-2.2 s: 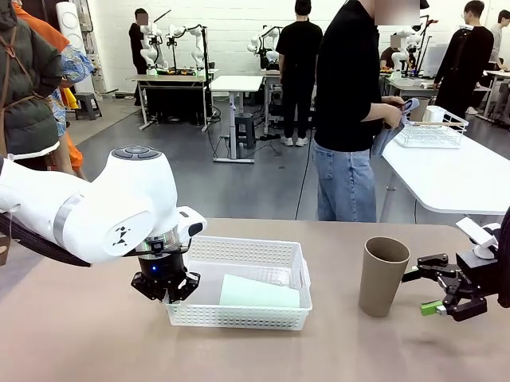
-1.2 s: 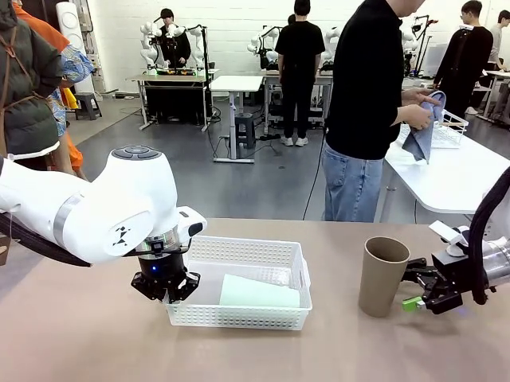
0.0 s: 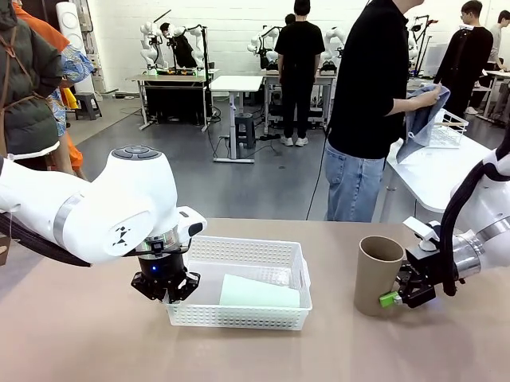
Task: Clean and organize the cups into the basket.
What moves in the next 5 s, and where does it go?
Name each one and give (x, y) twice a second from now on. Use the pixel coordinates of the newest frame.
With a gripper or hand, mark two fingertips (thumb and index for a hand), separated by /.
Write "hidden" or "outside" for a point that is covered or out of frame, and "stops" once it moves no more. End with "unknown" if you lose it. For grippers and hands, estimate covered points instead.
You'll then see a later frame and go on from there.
brown cup: (377, 275) (377, 275) (377, 275) (387, 244) (398, 213) (368, 203) (329, 199) (299, 204) (282, 225) (271, 239) (267, 248)
brown cup: hidden (418, 88) (426, 82) (425, 87) (424, 93) hidden hidden hidden hidden hidden hidden
blue cloth: (421, 119) (440, 108) (436, 103) (439, 107) (442, 111) (436, 115) (427, 120) (424, 125) (428, 128) (423, 131) (419, 128)
hand on the right: (440, 87)/(438, 96) (437, 78)/(441, 86) (437, 73)/(447, 88) (436, 76)/(445, 90) (435, 80)/(443, 92) outside outside outside outside outside outside
hand on the left: (416, 92)/(421, 98) outside (424, 75)/(430, 80) (425, 77)/(431, 83) (426, 80)/(432, 85) outside outside outside outside outside outside
robot's right gripper: (363, 279)/(380, 301) (358, 279)/(373, 298) (360, 286)/(366, 294) (361, 254)/(373, 275) (373, 213)/(386, 236) (371, 223)/(383, 246) (345, 210)/(355, 232) (287, 222)/(290, 236) (278, 244)/(279, 258) (278, 249)/(279, 263) (272, 258)/(275, 272)

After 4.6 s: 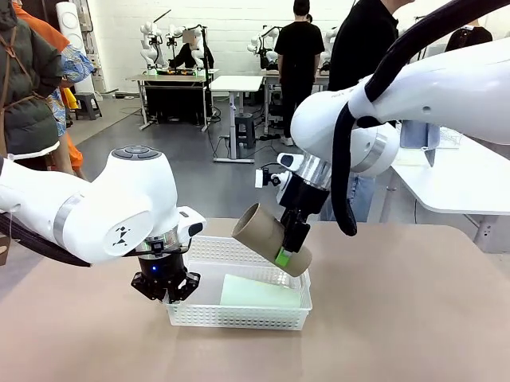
brown cup: (271, 240) (266, 251) (264, 256) (260, 266) (257, 271) stops
brown cup: hidden hidden hidden hidden hidden hidden (410, 106) (430, 129) (416, 202) (396, 253) (393, 264)
blue cloth: (420, 132) (418, 127) (409, 131) (412, 133) (414, 135) hidden (417, 134) (419, 138) (421, 141) (421, 138) (420, 134)
hand on the right: outside outside outside outside outside outside (432, 88)/(440, 101) (445, 114)/(456, 125) (431, 178)/(427, 194) (429, 198)/(424, 214) (451, 176)/(462, 185)
hand on the left: outside outside outside outside outside outside (417, 91)/(427, 98) (423, 102)/(435, 108) (430, 111)/(441, 118) (429, 111)/(440, 118) (425, 108)/(435, 113)
robot's right gripper: (276, 250)/(278, 264) (271, 260)/(275, 274) (269, 265)/(274, 280) (269, 262)/(276, 279) (266, 245)/(278, 264) (351, 227)/(379, 260) (481, 209)/(508, 250) (491, 247)/outside (480, 241)/(499, 265) (483, 246)/(503, 272) (483, 246)/(503, 272)

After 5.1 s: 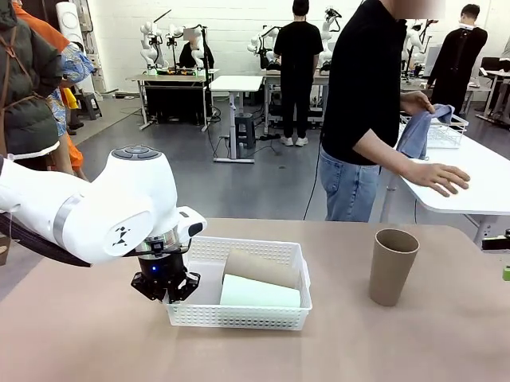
blue cloth: (419, 133) (406, 124) (398, 119) (404, 123) (415, 131) (431, 135) (445, 122) (451, 136) (456, 156) (449, 163) (444, 169)
hand on the right: (456, 171)/(469, 179) (426, 127)/(430, 137) (409, 101)/(407, 113) (420, 101)/(418, 112) (445, 100)/(442, 110) (466, 110)/(462, 122) (482, 111)/(479, 123) (478, 124)/(475, 137) (469, 142)/(466, 156) (475, 158)/(475, 171) (479, 170)/(481, 180)
hand on the left: (424, 107)/(434, 112) (412, 99)/(420, 104) (405, 94)/(413, 98) (414, 93)/(422, 96) (432, 90)/(441, 90) (453, 87)/(460, 83) (448, 81)/(457, 77) (436, 98)/(443, 94) (423, 119)/(429, 117) outside outside
robot's right gripper: (483, 246)/(503, 272) (482, 247)/(502, 273) (442, 269)/(457, 294) (423, 267)/(436, 289) (423, 267)/(435, 289) (411, 272)/(424, 294) (397, 271)/(411, 294) (389, 270)/(403, 292) (379, 268)/(393, 291) (377, 275)/(386, 290) (377, 272)/(390, 291)

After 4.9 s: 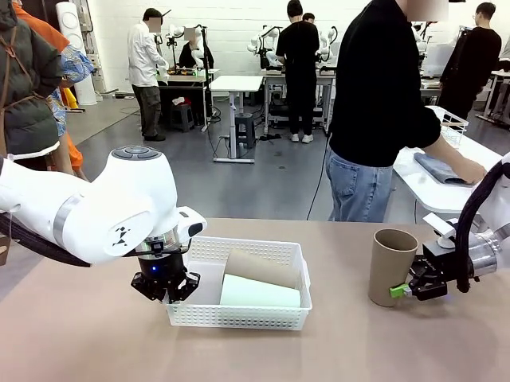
brown cup: (391, 267) (401, 242) (406, 219) (407, 211) (383, 204) (331, 193) (301, 211) (287, 231) (276, 248) (271, 252) (270, 257)
blue cloth: (443, 169) (448, 169) (452, 170) (453, 170) (455, 172) (463, 174) (470, 174) stops
hand on the right: (481, 171)/(482, 182) (475, 163)/(477, 173) (447, 162)/(450, 172) (458, 157)/(460, 167) outside (457, 169)/(465, 177) (455, 164)/(459, 175) (425, 176)/(422, 186) (392, 190)/(382, 199) (377, 196)/(367, 205) (389, 197)/(379, 206)
hand on the left: outside outside (426, 147)/(434, 150) (437, 144)/(446, 144) outside outside (426, 151)/(434, 153) outside outside outside outside
robot's right gripper: (376, 272)/(390, 292) (384, 253)/(397, 272) (389, 221)/(403, 238) (390, 221)/(404, 238) (378, 218)/(393, 237) (327, 205)/(341, 219) (310, 226)/(320, 235) (297, 246)/(307, 255) (286, 255)/(295, 267) (279, 259)/(290, 271) (279, 264)/(290, 276)

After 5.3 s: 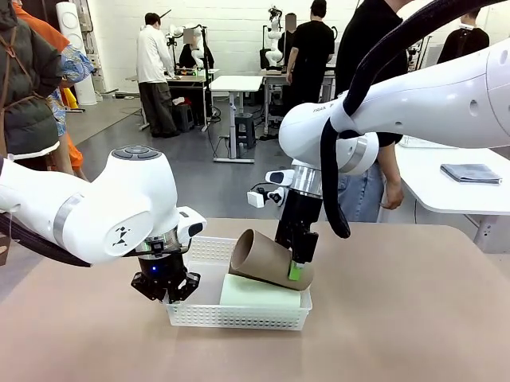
hand on the right: (401, 199)/(390, 208) (399, 213)/(388, 222) (403, 205)/(393, 215) (399, 203)/(389, 213) stops
robot's right gripper: (280, 267)/(291, 279) (279, 265)/(294, 278) (280, 262)/(296, 276) (324, 211)/(340, 231) (426, 211)/(456, 249) (474, 225)/(501, 257) (477, 228)/(494, 251) (477, 228)/(494, 251) (477, 228)/(494, 251) (477, 228)/(494, 251) (482, 239)/(498, 249)

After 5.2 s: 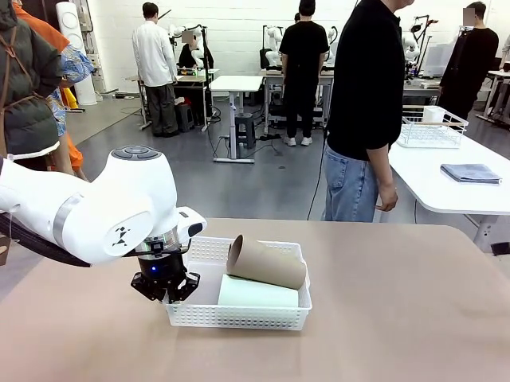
brown cup: (266, 263) (266, 263) (266, 263) (248, 259) (196, 248) (133, 243) (117, 247) stops
mint green cup: (257, 296) (257, 296) (257, 296) (240, 292) (188, 281) (123, 275) (107, 279) stops
white plastic basket: (239, 284) (239, 284) (239, 284) (221, 279) (166, 268) (102, 263) (89, 269) (89, 268) (89, 270) stops
robot's left gripper: (173, 310)/(172, 310) (173, 310)/(172, 310) (173, 310)/(172, 310) (173, 309)/(171, 309) (104, 288)/(102, 288) (24, 284)/(23, 284) (16, 293)/(15, 293) (17, 291)/(15, 291) (22, 294)/(10, 294) (30, 291)/(7, 290) (34, 287)/outside
robot's right gripper: (496, 252)/outside outside outside stops

